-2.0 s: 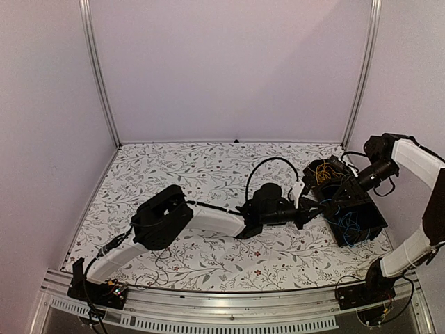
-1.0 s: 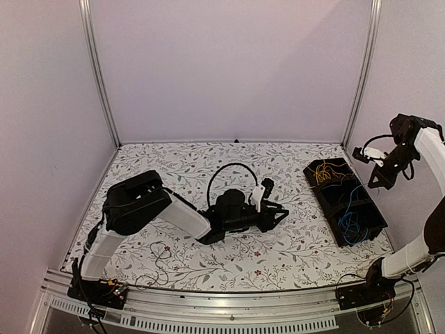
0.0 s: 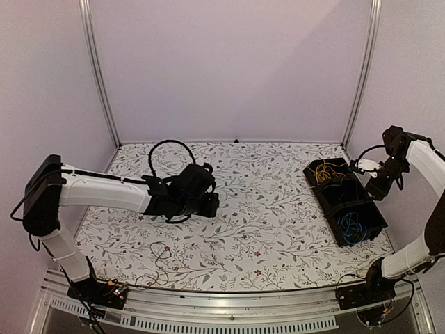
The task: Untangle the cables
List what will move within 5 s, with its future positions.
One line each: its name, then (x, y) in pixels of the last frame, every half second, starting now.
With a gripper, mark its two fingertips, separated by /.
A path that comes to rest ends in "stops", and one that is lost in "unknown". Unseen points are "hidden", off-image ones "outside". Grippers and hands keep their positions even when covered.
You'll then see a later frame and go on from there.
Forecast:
thin grey cable: (155, 267) (155, 267) (160, 265) (192, 252) (242, 230) (254, 225) (255, 223) (254, 223) (254, 224) (256, 223) (274, 203)
robot's left gripper: (203, 201)/(218, 204) (154, 239)/(170, 241) (155, 245)/(161, 248) (201, 220)/(202, 220) (242, 208)/(243, 208) (251, 198)/(251, 198) (251, 198)/(251, 198) (229, 212)/(237, 219) (235, 231)/(242, 238) (243, 233)/(247, 238) (220, 235)/(220, 235)
robot's right gripper: (366, 199)/(372, 187) (328, 185)/(333, 171) (309, 193)/(312, 180) (292, 191)/(294, 181) (265, 198)/(266, 198) (253, 199)/(251, 204) (254, 202)/(254, 203) (255, 199)/(255, 199) (256, 200)/(255, 200) (256, 199)/(256, 199) (304, 148)/(304, 148)

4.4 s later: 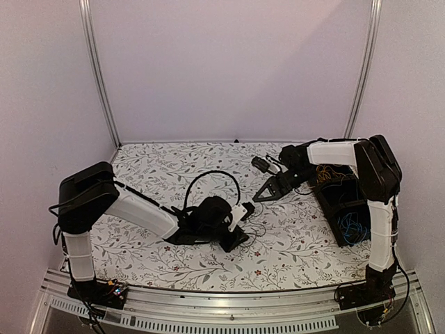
thin grey cable: (253, 225) (271, 205) (290, 185) (307, 170) (318, 178) (330, 185) (333, 191) (333, 195) stops
robot's left gripper: (242, 232)/(247, 238) (226, 236)/(226, 236) (208, 219)/(208, 219) (279, 176)/(279, 176) (328, 191)/(328, 191) (318, 187)/(318, 187) (319, 190)/(319, 190) (321, 193)/(321, 193) (319, 198)/(319, 198) stops
robot's right gripper: (256, 200)/(256, 200) (290, 156)/(290, 156) (320, 134)/(320, 134) (344, 120)/(344, 119) (353, 157)/(353, 157) (343, 181)/(348, 177) (331, 178)/(338, 170) (327, 190)/(331, 183) (328, 192)/(328, 192) (327, 193)/(329, 186) (327, 197)/(328, 191)

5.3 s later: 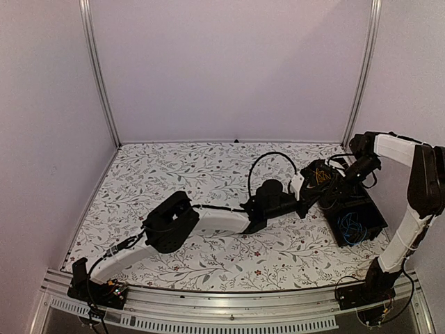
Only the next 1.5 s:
thin grey cable: (334, 196) (342, 191) (344, 193) (341, 195)
robot's left gripper: (322, 194)/(322, 194) (309, 197)/(316, 204) (299, 196)/(306, 203) (286, 197)/(293, 205)
robot's right gripper: (327, 198)/(327, 196) (340, 189)/(340, 189) (342, 193)/(342, 193) (336, 200)/(338, 196)

